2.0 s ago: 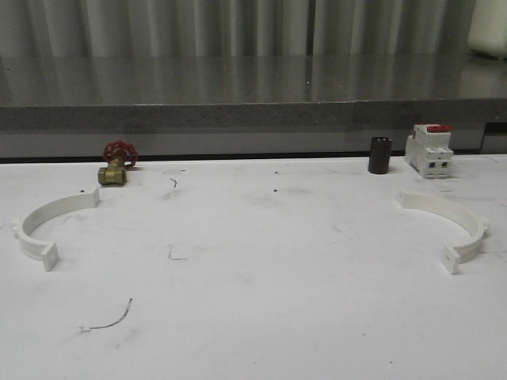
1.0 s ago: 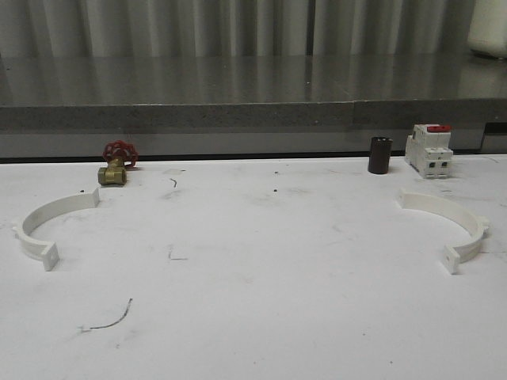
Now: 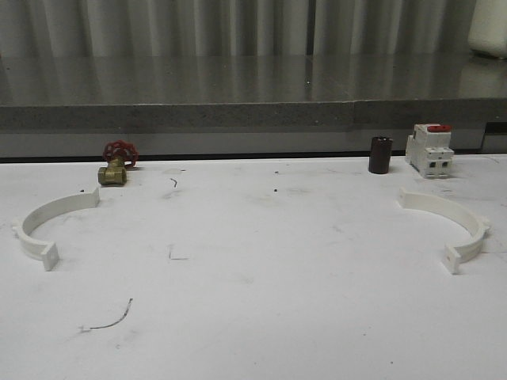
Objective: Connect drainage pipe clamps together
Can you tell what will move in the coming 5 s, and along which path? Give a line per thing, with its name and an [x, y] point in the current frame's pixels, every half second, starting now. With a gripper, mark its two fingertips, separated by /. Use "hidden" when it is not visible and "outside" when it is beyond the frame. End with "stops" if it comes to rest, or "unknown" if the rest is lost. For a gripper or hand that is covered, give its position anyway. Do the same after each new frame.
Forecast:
white half-ring pipe clamp: [51, 227] [51, 227] [51, 227] [51, 227] [51, 227] [51, 227] [54, 227] [96, 210] [194, 168] [281, 188] [277, 223]
robot's left gripper: outside outside outside outside outside/[21, 194] [10, 223]/[50, 222] [19, 233]/[48, 233] [29, 230]/[42, 230] [158, 170]/[172, 171] [247, 190]/[261, 190] [242, 221]/[256, 221]

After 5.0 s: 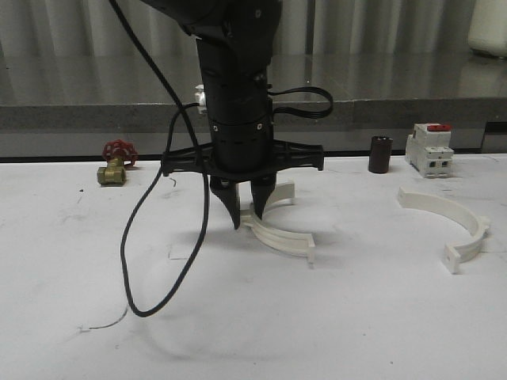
white half-ring pipe clamp: [276, 223] [275, 227] [261, 230] [254, 231] stops
robot's left gripper: [242, 221]/[256, 221] [238, 221]/[256, 221] [227, 221]/[252, 222] [207, 93]/[233, 99] outside outside outside outside outside stops
robot's right gripper: outside outside outside outside outside outside outside outside outside [502, 160]/outside [468, 217]/outside

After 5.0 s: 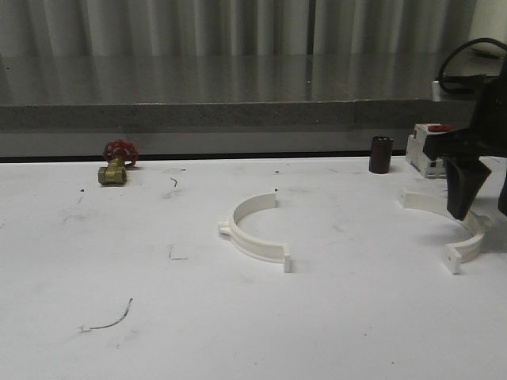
white half-ring pipe clamp: [448, 227] [448, 227] [448, 209] [420, 139] [382, 93] [348, 136] [330, 189] [320, 210] [316, 223] [313, 228] [311, 229]
robot's right gripper: [468, 217]/outside [465, 230]/[505, 233] [477, 232]/[498, 234] [456, 143]/[477, 144] [388, 81]/[409, 82] [366, 138]/[386, 138] [347, 190]/[366, 189] [337, 210]/[356, 209] [334, 216]/[352, 216] [330, 221]/[348, 221] [327, 223]/[345, 224]

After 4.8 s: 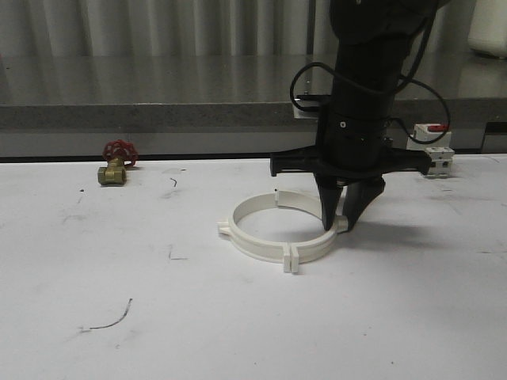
robot's right gripper: [328, 225]/[347, 225] [325, 222]/[343, 222] [325, 222]/[343, 222] [325, 222]/[343, 222] [323, 224]/[345, 224] [318, 221]/[349, 221] [339, 104]/[369, 99] [439, 72]/[477, 65] outside outside outside

